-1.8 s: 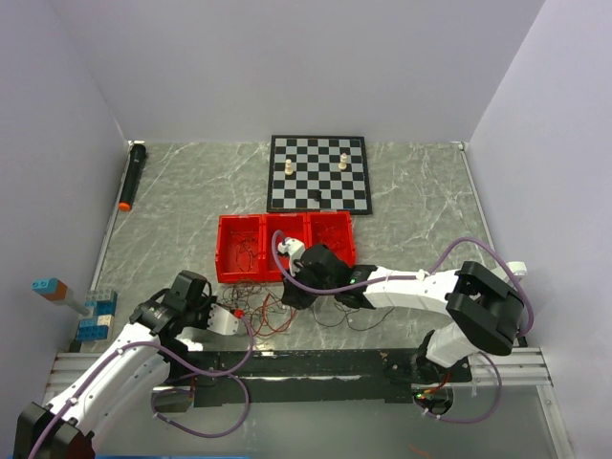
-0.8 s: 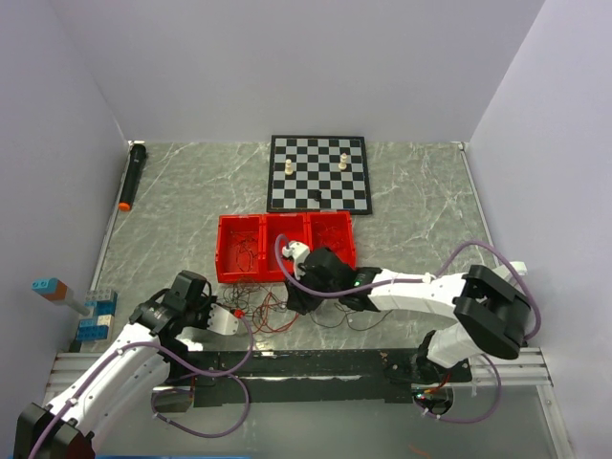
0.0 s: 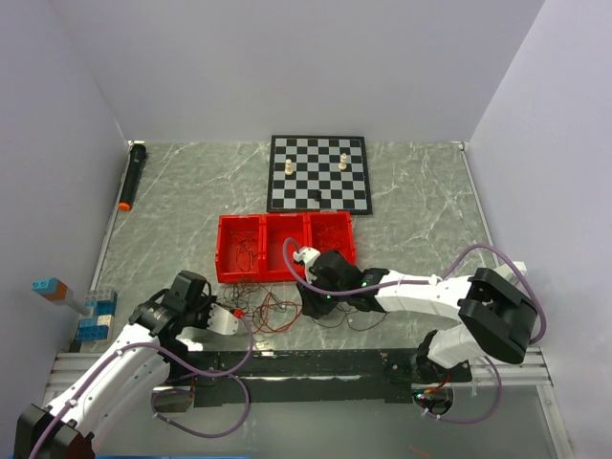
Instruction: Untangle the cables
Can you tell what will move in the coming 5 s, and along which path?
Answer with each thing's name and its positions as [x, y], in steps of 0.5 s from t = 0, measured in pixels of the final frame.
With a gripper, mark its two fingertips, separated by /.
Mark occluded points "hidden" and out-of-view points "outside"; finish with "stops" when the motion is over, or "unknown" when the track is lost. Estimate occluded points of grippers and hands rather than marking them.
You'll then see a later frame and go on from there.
thin black cable: [340, 314] [352, 302] [393, 283] [399, 249] [405, 214] [341, 189] [289, 185] [269, 184] [286, 220] [299, 237] [299, 241]
robot's left gripper: [197, 303]/[197, 303] [197, 304]/[197, 304] [196, 302]/[196, 302] [190, 308]/[190, 308] [202, 287]/[202, 289] [215, 284]/[215, 284] [212, 291]/[212, 291] stops
robot's right gripper: [303, 312]/[309, 306] [318, 278]/[318, 278] [386, 234]/[386, 234] [452, 196]/[452, 196] [423, 160]/[423, 160] [324, 139]/[324, 139] [298, 142]/[298, 142] [281, 147]/[281, 147] [300, 185]/[300, 185] [331, 196]/[331, 196] [326, 204]/[326, 204]

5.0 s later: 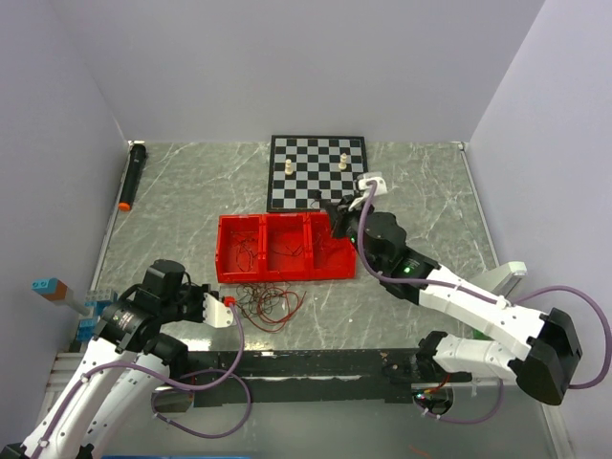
thin black cable: [300, 241] [288, 239] [282, 240] [286, 248] stops
robot's right gripper: [327, 203]/[327, 203] [286, 204]/[286, 204] [260, 208]/[260, 208] [289, 228]/[289, 228] [268, 217]/[268, 217] [268, 226]/[283, 223] [272, 218]/[286, 215] [276, 223]/[288, 220] [273, 214]/[288, 209] [282, 212]/[282, 212] [268, 226]/[271, 225]

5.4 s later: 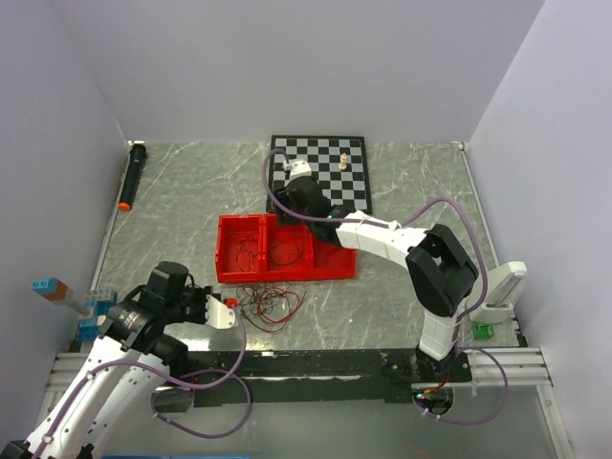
robot's right gripper: [276, 213]/[296, 207] [273, 210]/[288, 204] [279, 209]/[280, 209] [270, 215]/[270, 215] [277, 227]/[277, 227] [277, 234]/[277, 234] [275, 241]/[286, 240] [276, 221]/[290, 219] [289, 293]/[301, 286] [280, 301]/[291, 294] [293, 307]/[293, 307]

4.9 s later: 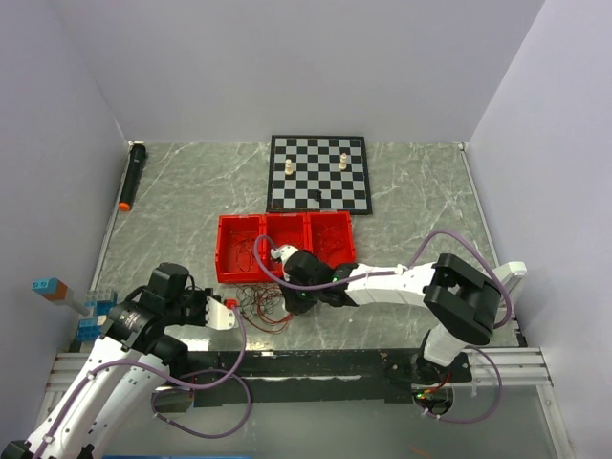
red cable: [277, 307] [307, 307] [328, 309] [333, 313] [331, 316] [325, 321] [346, 320] [354, 322] stops
thin black cable: [251, 301] [256, 304] [258, 302] [256, 296] [248, 292] [237, 284] [216, 264] [105, 230] [193, 268] [212, 281] [223, 291]
thin dark brown cable: [263, 302] [275, 304] [285, 304] [288, 302] [283, 301] [279, 298] [274, 296] [138, 272] [230, 305] [241, 309] [243, 311]
robot's left gripper: [212, 301]/[212, 301] [203, 303]/[203, 303] [187, 295]/[187, 295] [205, 273]/[205, 273] [206, 270]/[206, 270] [197, 261]/[197, 261] [169, 223]/[169, 223] [60, 156]/[61, 156] [183, 220]/[183, 220] [217, 249]/[217, 249] [221, 266]/[221, 266]
robot's right gripper: [287, 308]/[291, 305] [325, 311]/[325, 311] [370, 311]/[370, 311] [335, 287]/[349, 284] [274, 301]/[292, 290] [288, 306]/[297, 301] [325, 320]/[330, 319] [332, 321]/[337, 320] [289, 296]/[306, 284] [271, 315]/[282, 300] [258, 324]/[270, 309]

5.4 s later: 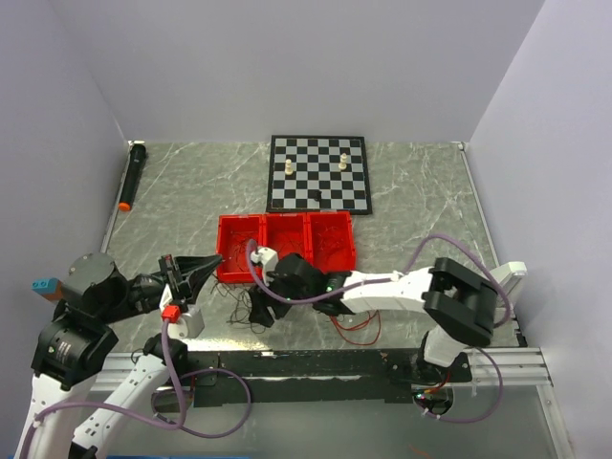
thin black cable: [231, 298] [231, 300] [231, 302] [231, 302] [235, 290] [207, 240] [145, 249] [218, 323] [227, 331] stops
thin dark brown cable: [244, 312] [243, 311] [243, 312] [243, 311] [261, 308] [291, 303] [302, 305] [299, 305] [294, 310] stops
robot's left gripper: [221, 259]/[221, 259] [220, 266]/[220, 266] [219, 265]/[219, 265] [218, 265]/[218, 265] [212, 265]/[212, 265] [154, 195]/[154, 195] [107, 173]/[118, 177] [197, 214]/[197, 214] [228, 270]/[227, 294] [241, 310]/[232, 327] [244, 320]/[234, 334]
robot's right gripper: [250, 318]/[262, 304] [250, 308]/[254, 304] [255, 320]/[266, 310] [257, 317]/[264, 312] [264, 312]/[264, 312] [312, 313]/[312, 313] [328, 318]/[328, 318] [315, 306]/[315, 306] [313, 314]/[313, 314] [309, 318]/[309, 318] [312, 320]/[312, 320]

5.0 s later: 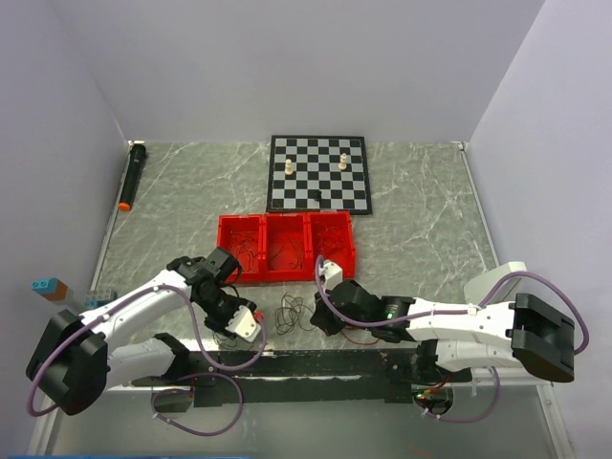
thin black cable: [228, 333] [228, 334] [239, 323] [247, 275] [246, 251] stops
thin dark brown cable: [293, 314] [293, 314] [294, 314] [295, 313] [295, 313] [296, 313] [296, 313] [296, 313] [297, 309] [293, 301] [282, 292]
robot's left gripper: [244, 320]/[234, 334] [240, 326]/[236, 331] [242, 310]/[242, 310] [242, 261]/[242, 261] [232, 210]/[232, 210] [232, 216]/[232, 216] [222, 238]/[222, 238] [224, 240]/[224, 240] [236, 223]/[250, 238] [246, 212]/[259, 238] [263, 247]/[266, 272]
robot's right gripper: [312, 320]/[312, 320] [313, 319]/[313, 319] [313, 317]/[313, 317] [314, 318]/[314, 318] [315, 318]/[315, 318] [316, 319]/[316, 319] [316, 319]/[316, 319] [316, 319]/[316, 319] [316, 319]/[316, 319] [304, 288]/[304, 288] [298, 275]/[298, 275]

